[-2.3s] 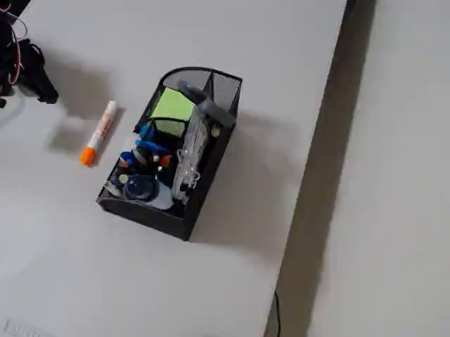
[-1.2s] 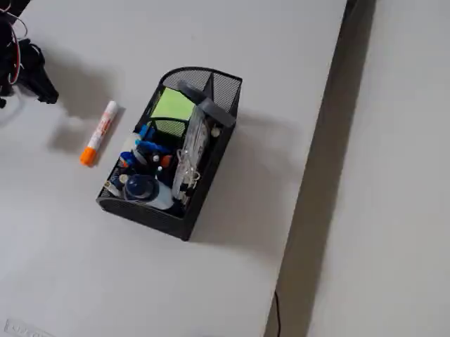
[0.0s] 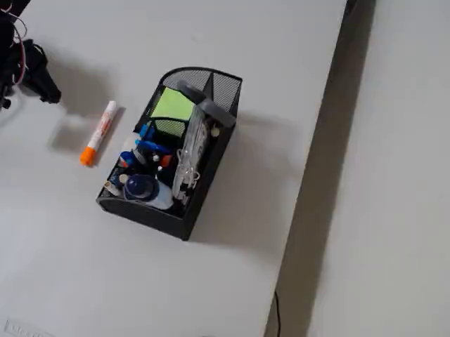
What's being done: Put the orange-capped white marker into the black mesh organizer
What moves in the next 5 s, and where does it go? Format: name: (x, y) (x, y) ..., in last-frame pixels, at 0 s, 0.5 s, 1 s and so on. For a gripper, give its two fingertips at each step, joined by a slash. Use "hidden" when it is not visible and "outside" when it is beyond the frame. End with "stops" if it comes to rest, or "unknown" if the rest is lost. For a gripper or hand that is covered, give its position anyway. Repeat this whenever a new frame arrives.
orange-capped white marker: (99, 133) (99, 133) (95, 123) (90, 109) (85, 95) (108, 108) (137, 126) (154, 136) (153, 132) stops
black robot gripper: (58, 99)/(51, 102) (81, 112)/(62, 110) (87, 108)/(67, 108) (90, 101)/(70, 103) (92, 93)/(73, 99) (116, 104)/(98, 113) (144, 119)/(128, 133) (154, 112)/(137, 136) (136, 74)/(112, 115) (115, 59)/(91, 102) (90, 77)/(73, 102)

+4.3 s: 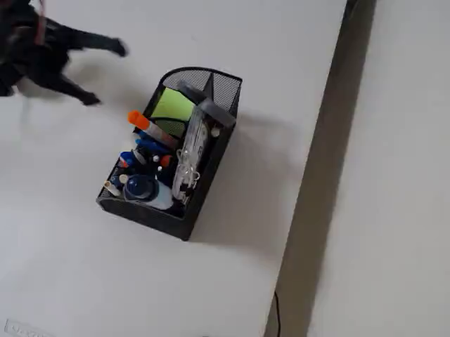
black robot gripper: (124, 51)/(98, 102) (100, 70)/(80, 102) (75, 88)/(63, 102) (60, 99)/(52, 102) stops

